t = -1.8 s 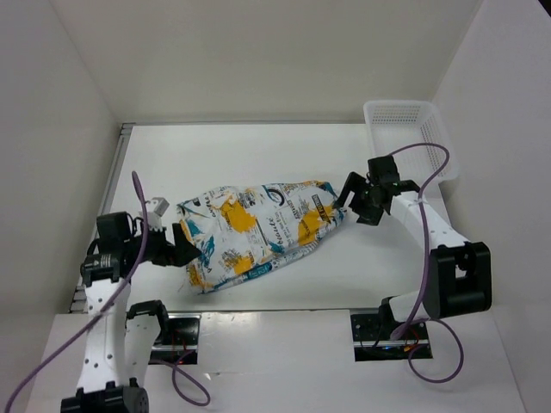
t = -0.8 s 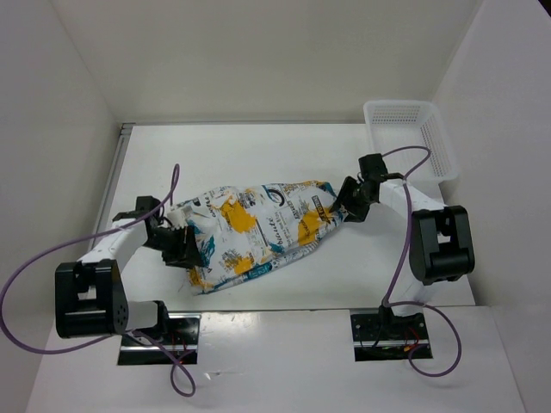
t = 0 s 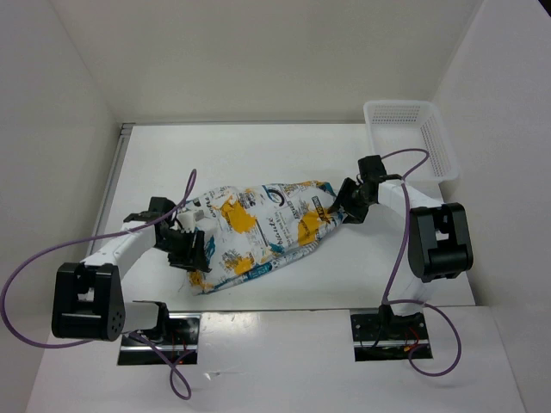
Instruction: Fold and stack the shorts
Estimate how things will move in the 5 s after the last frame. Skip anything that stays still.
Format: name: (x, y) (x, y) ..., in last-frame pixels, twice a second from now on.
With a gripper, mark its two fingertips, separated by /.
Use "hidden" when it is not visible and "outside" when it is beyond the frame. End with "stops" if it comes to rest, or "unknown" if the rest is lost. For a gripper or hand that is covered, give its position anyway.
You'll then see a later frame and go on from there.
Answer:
white, yellow and teal printed shorts: (253, 231) (252, 232) (254, 230) (252, 231) (251, 232) (251, 232) (249, 234) (273, 222) (279, 221) stops
robot's left gripper: (196, 270)/(208, 270) (206, 270)/(206, 270) (197, 237)/(197, 237) (185, 260)/(190, 259) (189, 232)/(199, 232) (198, 239)/(205, 239) (200, 221)/(206, 220) (217, 205)/(223, 205) stops
robot's right gripper: (330, 212)/(343, 221) (335, 216)/(338, 218) (338, 205)/(338, 205) (326, 219)/(340, 225) (324, 195)/(347, 203) (315, 208)/(331, 214) (322, 219)/(322, 219) (351, 202)/(351, 202) (341, 201)/(366, 213) (348, 213)/(365, 230) (346, 215)/(355, 227)

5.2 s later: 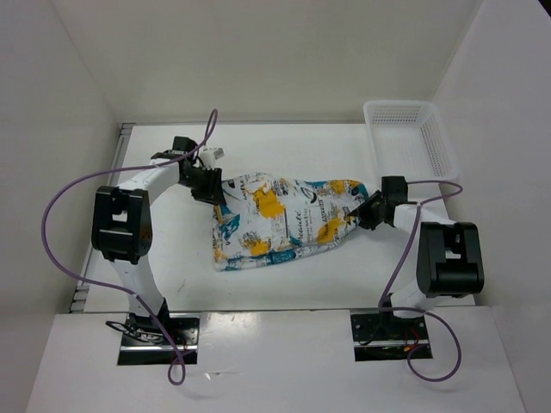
white, yellow and teal printed shorts: (282, 219) (282, 217) (271, 216) (261, 224) (252, 227) (252, 228) (252, 228) (251, 227) (242, 226) (241, 228) (236, 225)
robot's left gripper: (219, 204)/(226, 204) (221, 212)/(227, 212) (221, 212)/(227, 212) (220, 212)/(226, 212) (220, 212)/(226, 212) (220, 212)/(225, 212) (219, 212)/(224, 211) (218, 212)/(224, 211) (218, 212)/(223, 212) (202, 215)/(208, 214) (189, 194)/(189, 194)
robot's right gripper: (350, 215)/(353, 220) (350, 207)/(350, 207) (321, 185)/(321, 185) (269, 200)/(269, 200) (233, 223)/(249, 216) (249, 198)/(261, 196) (245, 217)/(263, 214) (251, 210)/(251, 210) (221, 187)/(221, 187) (219, 204)/(231, 200) (232, 196)/(233, 195)

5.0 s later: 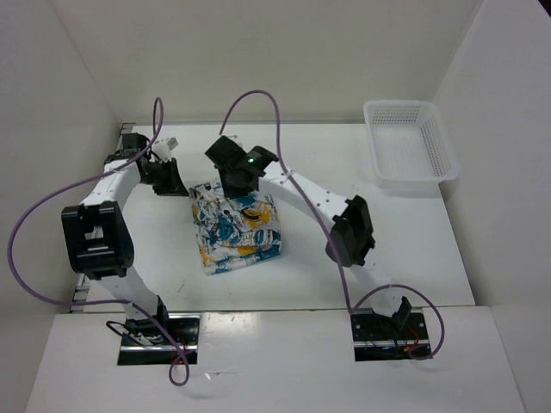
white, yellow and teal printed shorts: (236, 225) (237, 224) (237, 224) (236, 224) (233, 227) (231, 230) (230, 231) (230, 231) (223, 222) stops
robot's left gripper: (189, 194)/(189, 194) (212, 207)/(225, 209) (211, 213)/(224, 216) (215, 216)/(215, 216) (210, 229)/(210, 229) (191, 225)/(208, 225) (209, 215)/(211, 215) (209, 225)/(211, 225) (202, 201)/(218, 202) (184, 147)/(204, 151) (143, 150)/(167, 152)
robot's right gripper: (233, 195)/(233, 195) (277, 172)/(296, 174) (278, 176)/(297, 178) (280, 179)/(298, 181) (265, 198)/(265, 198) (267, 237)/(267, 237) (247, 199)/(247, 199) (247, 194)/(247, 194) (259, 182)/(284, 182) (334, 134)/(362, 144) (367, 146)/(394, 161)

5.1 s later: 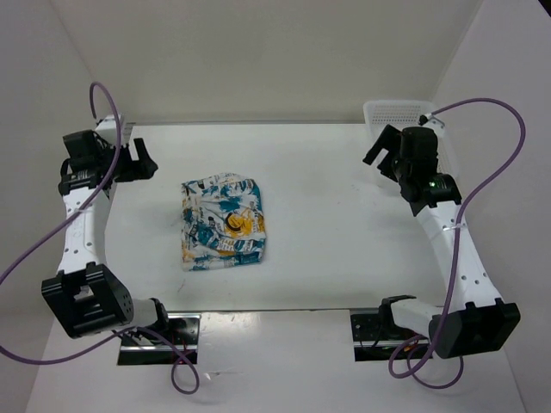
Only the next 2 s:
robot's left gripper: (132, 167)/(157, 165) (115, 181)/(142, 177) (126, 175)/(153, 173) (144, 150)/(172, 155) unknown
robot's right gripper: (370, 153)/(397, 168) (367, 169)/(394, 185) (376, 175)/(403, 191) (374, 178)/(401, 195) unknown

